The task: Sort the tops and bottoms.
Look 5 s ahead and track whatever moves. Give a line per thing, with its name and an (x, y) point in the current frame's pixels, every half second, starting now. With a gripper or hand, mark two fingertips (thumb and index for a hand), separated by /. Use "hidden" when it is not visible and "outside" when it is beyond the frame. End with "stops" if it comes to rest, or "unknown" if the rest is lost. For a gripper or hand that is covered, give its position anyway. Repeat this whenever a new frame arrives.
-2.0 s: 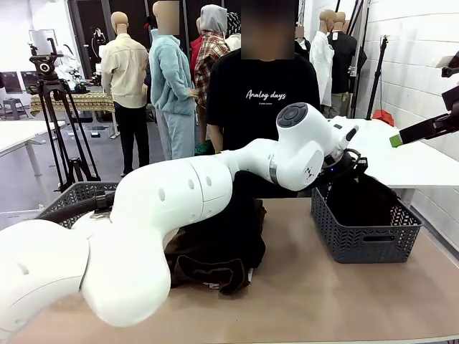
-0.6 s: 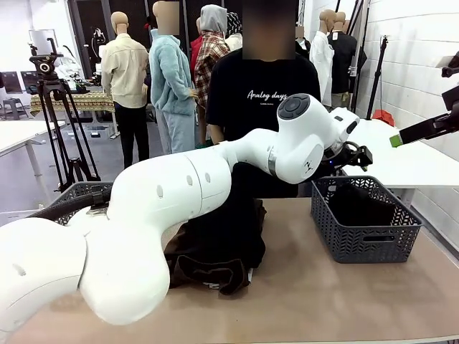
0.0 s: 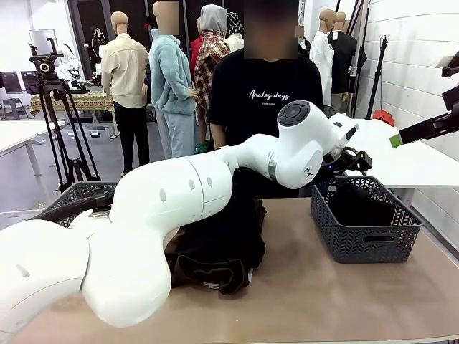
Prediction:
robot's left gripper: (365, 170)/(336, 175) (365, 170)/(336, 174) (362, 173)/(332, 175) (342, 145)/(310, 142) (363, 118)/(328, 120) (357, 123)/(323, 123) (303, 117)/(271, 113) (272, 99)/(239, 98) (268, 105)/(235, 103) (244, 120)/(211, 119) (159, 147)/(125, 145)

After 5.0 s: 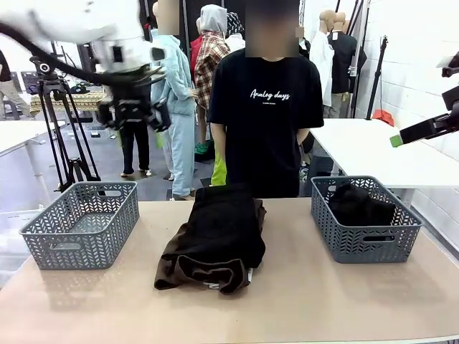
robot's left gripper: (159, 147)/(125, 145) (145, 174)/(110, 175) (149, 172)/(117, 173) (112, 168)/(84, 169) (111, 165)/(83, 166) stops
robot's right gripper: (426, 135)/(395, 142) (426, 135)/(395, 142) (426, 135)/(395, 142) (426, 135)/(395, 142) (426, 135)/(395, 142) (417, 137)/(386, 143) (331, 146)/(309, 145) (294, 165)/(274, 166) (296, 159)/(276, 159) (245, 169)/(222, 172) (246, 182)/(222, 187)

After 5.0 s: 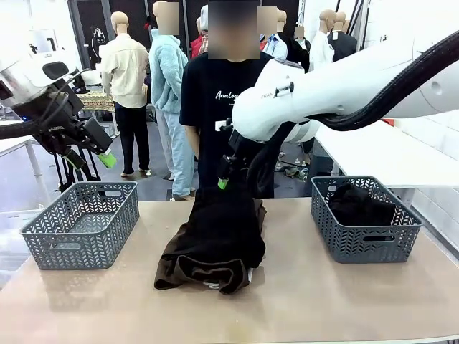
black garment: (222, 226) (222, 226) (222, 226) (222, 226) (222, 227) (223, 228) (224, 224) (225, 217) (227, 191) (228, 173) (233, 159)
robot's right gripper: (246, 182)/(222, 187) (247, 186)/(223, 194) (243, 200)/(220, 211) (243, 207)/(221, 217) (243, 212)/(221, 221) (238, 216)/(226, 221) (233, 220)/(231, 220) (229, 197)/(226, 198) (222, 138)/(220, 139) (223, 143)/(221, 144) (229, 121)/(227, 122)

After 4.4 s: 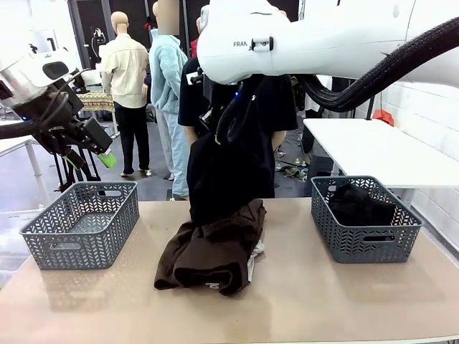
black garment: (227, 176) (232, 162) (237, 148) (241, 142) stops
hand on the right: outside outside outside outside outside (296, 191)/(299, 197) (355, 130)/(362, 135) (367, 129)/(375, 138) (362, 143)/(370, 157) (357, 140)/(364, 154) (353, 138)/(361, 151)
robot's right gripper: (223, 141)/(221, 142) (226, 131)/(224, 132) (237, 98)/(235, 99) stops

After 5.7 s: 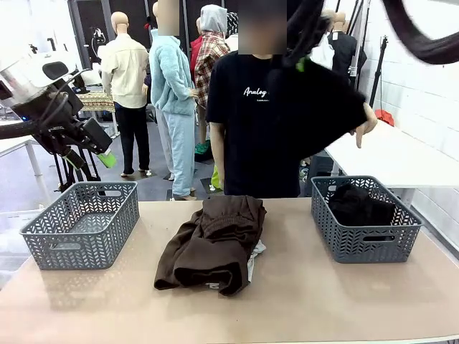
black garment: (312, 110) (342, 117) (367, 132) (386, 146) (377, 157) (368, 168) (364, 179) (361, 190) (359, 199) stops
robot's right gripper: (306, 68)/(304, 70) (337, 67)/(334, 69) (340, 72)/(337, 73) (384, 112)/(380, 112) (372, 132)/(369, 132) (373, 127)/(370, 127) (367, 153)/(364, 153) (355, 179)/(352, 179) (358, 190)/(355, 190) (362, 191)/(358, 191) (372, 193)/(351, 193)

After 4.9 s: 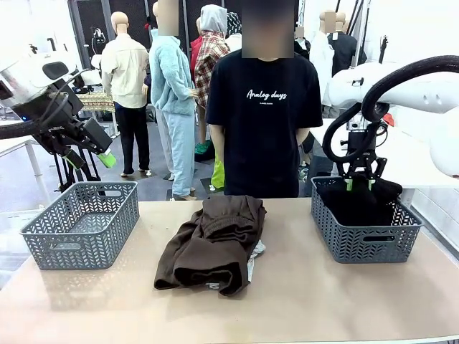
robot's right gripper: (370, 194)/(353, 193) (378, 181)/(347, 180) (379, 178)/(348, 178) (379, 178)/(348, 178) (379, 178)/(348, 178) (379, 154)/(349, 158) (387, 127)/(358, 132) (372, 127)/(353, 130) (369, 128)/(352, 131) (369, 117)/(351, 124) (368, 119)/(349, 126)

